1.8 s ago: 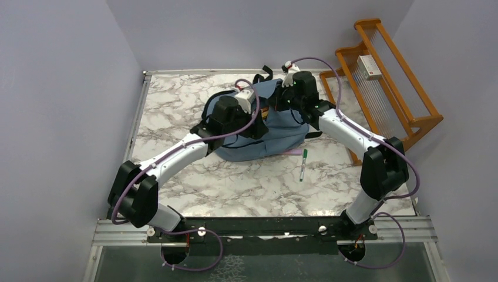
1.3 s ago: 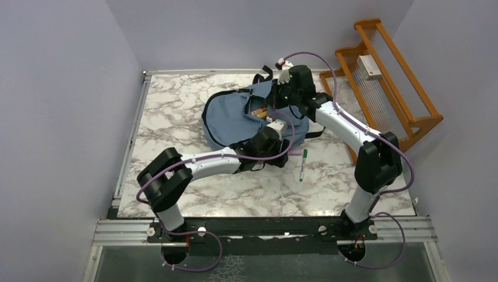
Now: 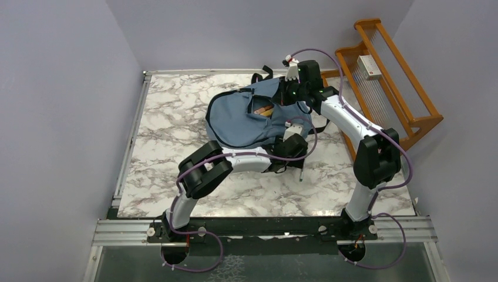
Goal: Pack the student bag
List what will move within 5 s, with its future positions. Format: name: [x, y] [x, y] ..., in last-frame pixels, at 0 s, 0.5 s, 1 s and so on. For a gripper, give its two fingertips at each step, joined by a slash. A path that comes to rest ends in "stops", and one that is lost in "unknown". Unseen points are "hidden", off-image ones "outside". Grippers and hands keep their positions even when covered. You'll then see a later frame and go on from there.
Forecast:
white marker with green cap: [303, 165] [303, 165] [300, 165] hidden hidden hidden [252, 125] [260, 121] [265, 115] hidden hidden
robot's left gripper: [285, 155]/[301, 160] [289, 159]/[306, 164] [294, 159]/[302, 163] [294, 168]/[295, 168] [278, 168]/[278, 168] [252, 136]/[252, 136] [254, 124]/[254, 124] [261, 121]/[261, 121] [266, 110]/[266, 110] [268, 105]/[273, 102] [255, 110]/[263, 107]

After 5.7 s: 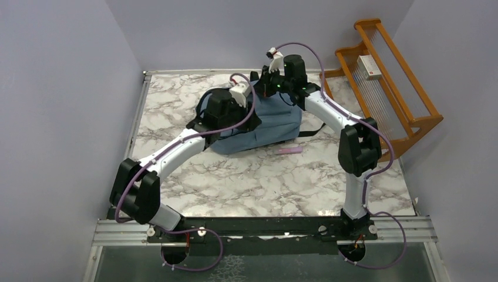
pink highlighter: [289, 151] [289, 151] [289, 151] [289, 151] [289, 151] [289, 154] [288, 164] [284, 165] [272, 160] [255, 139] [242, 115]
robot's left gripper: [253, 117]/[261, 121] [280, 143]/[284, 154] [291, 145]/[291, 156] [293, 146]/[293, 156] [291, 146]/[291, 155] [293, 151]/[293, 160] [291, 161]/[290, 168] [287, 165]/[287, 169] [279, 159]/[280, 163] [249, 133]/[252, 135] [241, 109]/[244, 109]
robot's right gripper: [251, 90]/[251, 90] [252, 93]/[252, 93] [254, 98]/[254, 98] [255, 101]/[255, 101] [255, 102]/[255, 102] [255, 103]/[255, 103] [255, 103]/[255, 103] [256, 103]/[256, 103] [258, 102]/[258, 102] [261, 98]/[261, 98] [262, 99]/[262, 99]

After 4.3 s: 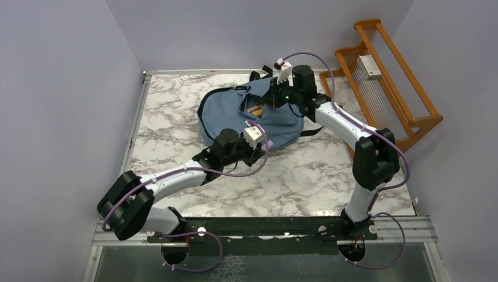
pink highlighter: [261, 152] [244, 120] [245, 119] [251, 114] [255, 108] hidden hidden hidden hidden hidden hidden
robot's left gripper: [262, 148]/[265, 151] [242, 115]/[246, 115] [245, 116]/[249, 115] [252, 111]/[255, 110] [256, 103]/[259, 101] [263, 100]/[266, 98] [256, 106]/[265, 101] [231, 99]/[241, 94] [223, 103]/[235, 99] [229, 100]/[240, 96] [232, 97]/[242, 93]
robot's right gripper: [260, 99]/[260, 99] [261, 99]/[261, 99] [262, 100]/[262, 100] [263, 100]/[263, 100] [261, 101]/[261, 101] [261, 100]/[261, 100] [261, 100]/[261, 100] [262, 101]/[262, 101] [255, 115]/[255, 115] [250, 121]/[253, 119] [248, 100]/[253, 98]

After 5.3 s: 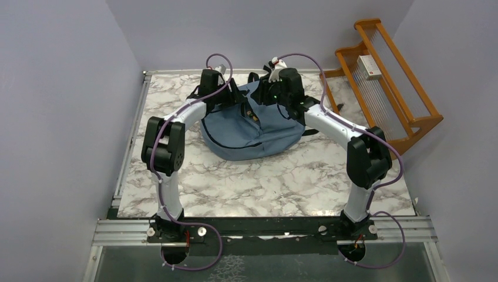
blue backpack: [252, 122] [252, 122] [251, 120] [255, 128] [261, 142] stops
robot's left gripper: [235, 103]/[245, 100] [247, 97]/[249, 96] [252, 90]/[252, 90] [252, 104]/[252, 104] [251, 120]/[251, 120] [250, 119]/[250, 119] [249, 122]/[249, 122] [250, 123]/[250, 123] [251, 123]/[251, 123] [251, 124]/[251, 124] [241, 124]/[246, 123]
robot's right gripper: [251, 96]/[257, 95] [258, 105]/[261, 105] [261, 130]/[263, 129] [268, 126]/[270, 125] [268, 116]/[271, 115] [254, 106]/[259, 104] [250, 114]/[257, 114] [246, 117]/[254, 117] [244, 115]/[250, 115] [247, 115]/[247, 115] [246, 109]/[246, 109]

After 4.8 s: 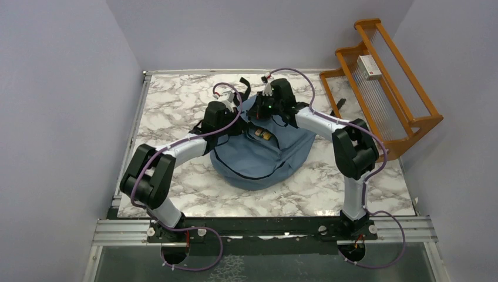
blue backpack: [261, 144] [261, 144] [261, 143] [261, 143] [261, 143] [260, 143] [256, 143] [247, 138] [246, 132] stops
robot's left gripper: [248, 126]/[250, 125] [231, 120]/[239, 117] [229, 115]/[239, 112] [231, 118]/[239, 128] [242, 114]/[245, 122] [243, 118]/[243, 118] [239, 117]/[239, 117] [231, 110]/[231, 110] [233, 106]/[233, 106] [221, 85]/[230, 93] [194, 77]/[214, 78]
robot's right gripper: [247, 114]/[247, 114] [245, 110]/[245, 110] [245, 116]/[245, 116] [245, 114]/[245, 114] [245, 114]/[245, 114] [248, 114]/[248, 114] [250, 127]/[250, 127] [259, 135]/[259, 135] [264, 140]/[264, 140] [268, 127]/[274, 124] [299, 98]/[316, 97]

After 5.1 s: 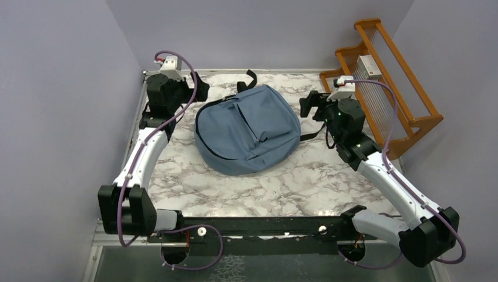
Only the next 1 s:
robot's left gripper: [187, 85]/[208, 84] [149, 115]/[175, 108] [147, 130]/[171, 120]
robot's right gripper: [302, 98]/[324, 98] [303, 115]/[326, 110] [312, 115]/[336, 114]

